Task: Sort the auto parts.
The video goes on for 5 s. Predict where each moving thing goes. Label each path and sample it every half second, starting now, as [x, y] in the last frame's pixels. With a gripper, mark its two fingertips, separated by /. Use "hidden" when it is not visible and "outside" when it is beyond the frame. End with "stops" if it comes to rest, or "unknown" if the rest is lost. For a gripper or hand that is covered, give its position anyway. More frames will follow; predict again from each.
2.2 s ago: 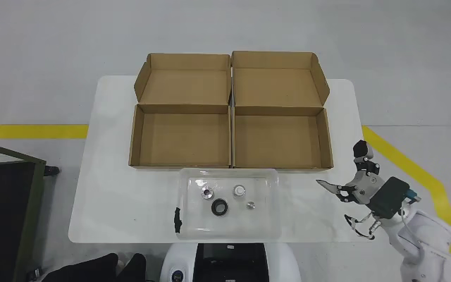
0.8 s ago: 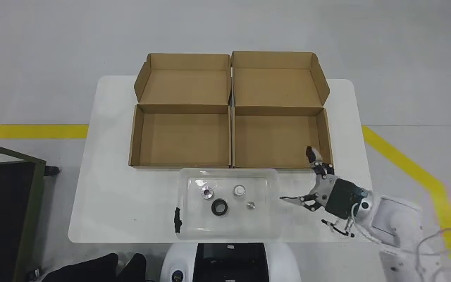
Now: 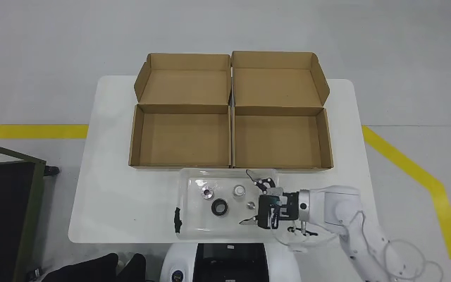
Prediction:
small white bottle: [239, 191] [239, 191] [239, 191] [239, 191] [239, 193] [237, 193] [233, 183] [248, 146] [273, 118] [276, 116] [265, 127]
robot's right gripper: [241, 225]/[245, 173] [240, 224]/[240, 174] [240, 219]/[241, 175] [236, 205]/[237, 181] [235, 201]/[235, 186] [234, 202]/[233, 185] [229, 194]/[230, 173] [240, 161]/[244, 137] [270, 130]/[280, 100] [279, 125]/[290, 94] [250, 137]/[257, 113]

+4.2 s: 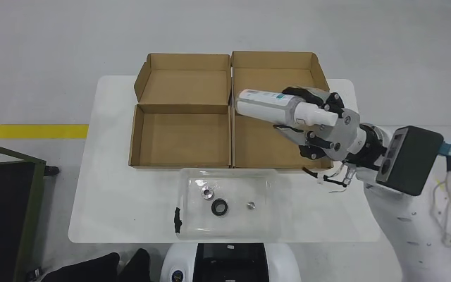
small white bottle: [283, 109] [272, 120] [260, 131] [251, 139] stops
robot's right gripper: [277, 126]/[289, 94] [274, 126]/[285, 97] [245, 142]/[251, 122] [248, 147]/[253, 132] [249, 143]/[253, 130] [246, 143]/[250, 131] [248, 152]/[261, 113] [255, 173]/[264, 121] [251, 220]/[251, 166] [255, 228]/[251, 178] [253, 217]/[248, 191]

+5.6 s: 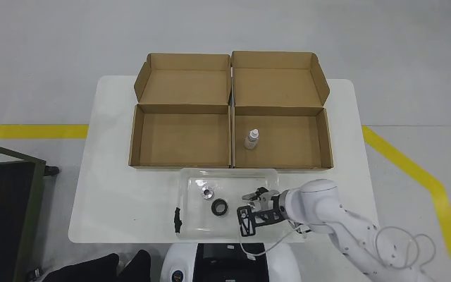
small metal fitting: [251, 205] [250, 205] [244, 204] [230, 194] [228, 169] [248, 139] [268, 109] [261, 122] [260, 131] [268, 137] [277, 143]
robot's right gripper: [251, 215]/[246, 194] [250, 212]/[247, 198] [244, 206]/[243, 201] [229, 198]/[228, 191] [221, 172]/[222, 164] [247, 136]/[249, 126] [266, 115]/[270, 104] [261, 122]/[264, 111] [258, 139]/[259, 131] [269, 146]/[271, 140] [273, 146]/[274, 141]

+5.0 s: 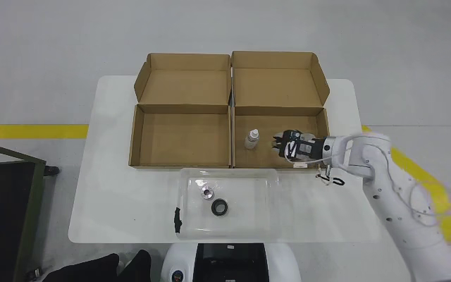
robot's right gripper: [273, 146]/[274, 141] [269, 145]/[271, 141] [266, 149]/[268, 138] [264, 148]/[269, 125] [266, 154]/[270, 130] [245, 201]/[243, 170] [233, 220]/[228, 193] [226, 225]/[220, 193] [221, 223]/[215, 193] [218, 219]/[214, 199] [216, 215]/[213, 194]

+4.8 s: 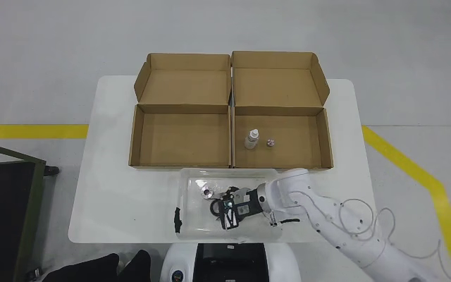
black cylindrical bushing: [218, 207] [216, 201] [216, 194] [238, 167] [260, 141] [246, 142] [223, 151] [205, 145] [190, 143] [182, 143] hidden
robot's right gripper: [217, 218]/[213, 198] [215, 213]/[212, 190] [214, 209]/[211, 181] [231, 178]/[232, 146] [255, 155]/[262, 118] [249, 162]/[253, 126] [219, 166]/[221, 137] [199, 158]/[201, 134] [186, 153]/[188, 132] [179, 153]/[182, 134] [180, 154]/[183, 136]

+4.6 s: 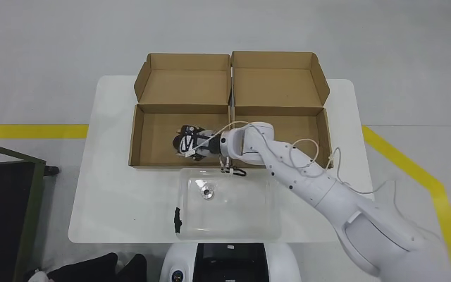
silver flanged nut: [207, 192] [207, 192] [207, 192] [207, 192] hidden [207, 192] [207, 192] [207, 192] [207, 192] [202, 193] [202, 182]
robot's right gripper: [178, 154]/[180, 135] [181, 154]/[184, 136] [176, 159]/[181, 118] [186, 176]/[185, 126] [199, 215]/[194, 161] [202, 225]/[196, 174] [204, 219]/[200, 182] [207, 209]/[204, 179] [204, 202]/[203, 184] [199, 202]/[198, 188] [195, 194]/[195, 177]

